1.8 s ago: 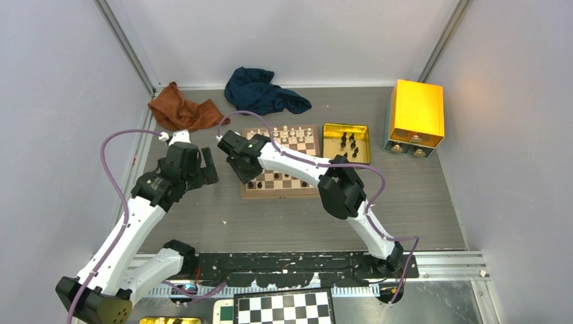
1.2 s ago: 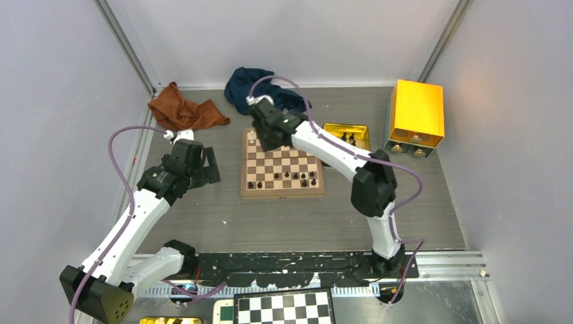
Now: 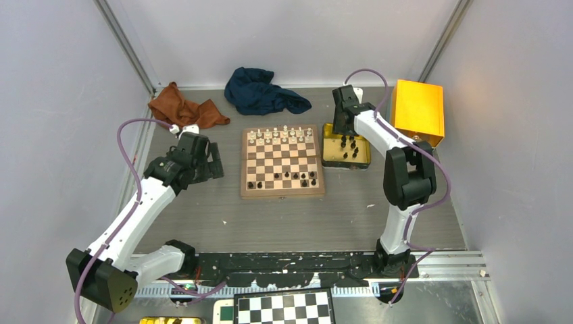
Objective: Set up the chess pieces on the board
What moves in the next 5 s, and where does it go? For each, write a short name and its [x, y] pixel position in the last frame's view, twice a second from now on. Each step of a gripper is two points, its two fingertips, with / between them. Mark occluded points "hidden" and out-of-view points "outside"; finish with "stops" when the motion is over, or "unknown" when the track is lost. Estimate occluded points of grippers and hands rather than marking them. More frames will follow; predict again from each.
black chess piece: [343, 143] [343, 143] [343, 143] [343, 143] [342, 141] hidden hidden hidden [286, 183] stops
robot's right gripper: [340, 133]/[351, 134] [342, 136]/[350, 138] [342, 141]/[347, 141] [344, 141]/[347, 141] [338, 137]/[342, 138] [309, 146]/[312, 145] [290, 166]/[293, 165] [286, 174]/[289, 173] [285, 180]/[288, 179] stops

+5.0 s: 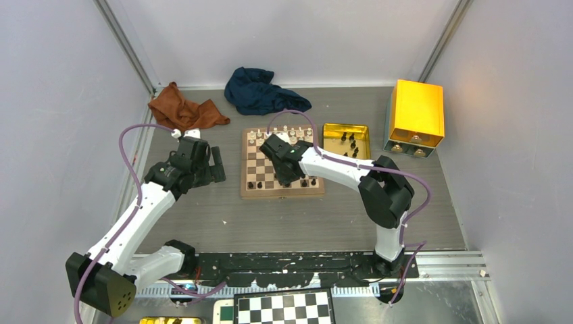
robot's right gripper: [285, 181]/[289, 180] [285, 181]/[288, 180] [285, 183]/[290, 181] [285, 183]/[291, 181] [282, 173]/[288, 171] [297, 142]/[317, 139] [337, 128]/[347, 128] [342, 132]/[349, 133] stops

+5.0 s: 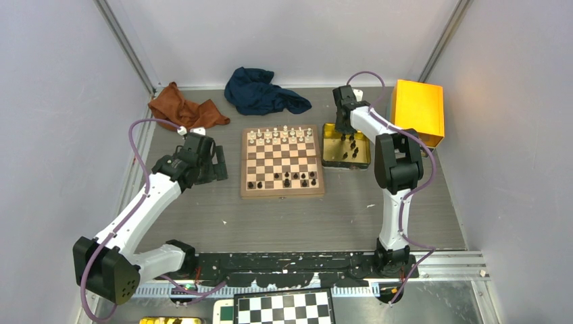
black chess piece: [343, 137] [342, 137] [331, 131] hidden hidden hidden [277, 182] stops
robot's right gripper: [344, 133]/[347, 133] [344, 133]/[347, 133] [329, 127]/[332, 127] [292, 150]/[295, 149] [275, 166]/[278, 165] [275, 174]/[277, 173] [273, 179]/[276, 177] stops

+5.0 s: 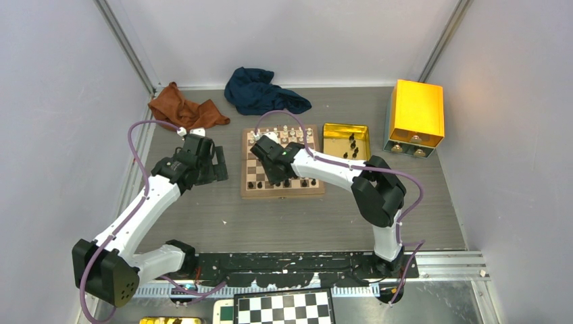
black chess piece: [351, 137] [351, 137] hidden [351, 137] [351, 137] [351, 137] [351, 137] [351, 137] [343, 126] hidden hidden
robot's right gripper: [274, 180]/[280, 178] [269, 167]/[276, 164] [312, 126]/[325, 126] [342, 126]/[356, 128] [346, 130]/[358, 132] [349, 134]/[357, 136] [352, 135]/[354, 136] [352, 135]/[355, 135] [344, 123]/[346, 124] [314, 143]/[317, 143] [297, 166]/[299, 165]

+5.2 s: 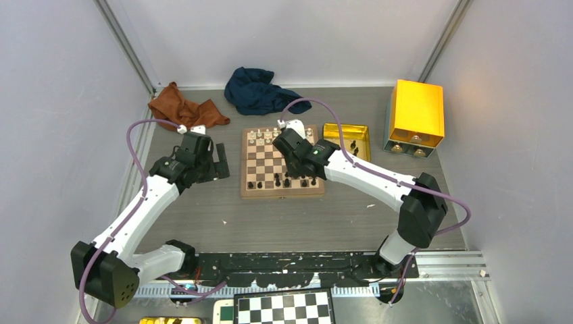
robot's right gripper: [294, 168]/[297, 168] [295, 177]/[298, 176] [293, 179]/[295, 179] [294, 180]/[297, 179] [295, 181]/[297, 180] [295, 182]/[297, 181] [294, 181]/[296, 180] [294, 181]/[296, 180] [294, 181]/[297, 180] [294, 181]/[297, 180] [295, 185]/[300, 183]

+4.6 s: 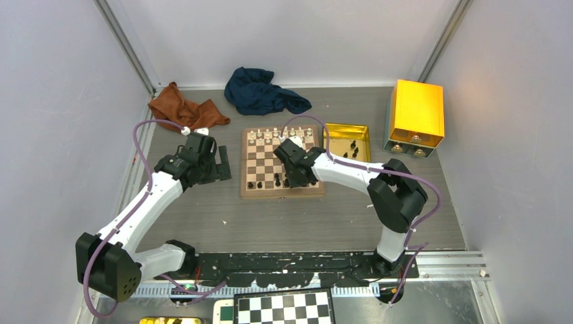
robot's right gripper: [295, 183]/[299, 182] [296, 185]/[301, 183] [293, 182]/[299, 180] [290, 176]/[296, 174] [305, 162]/[311, 161] [339, 143]/[351, 145] [348, 142]/[360, 144] [349, 138]/[358, 140] [351, 138]/[356, 139] [351, 139]/[355, 140] [352, 143]/[354, 143]

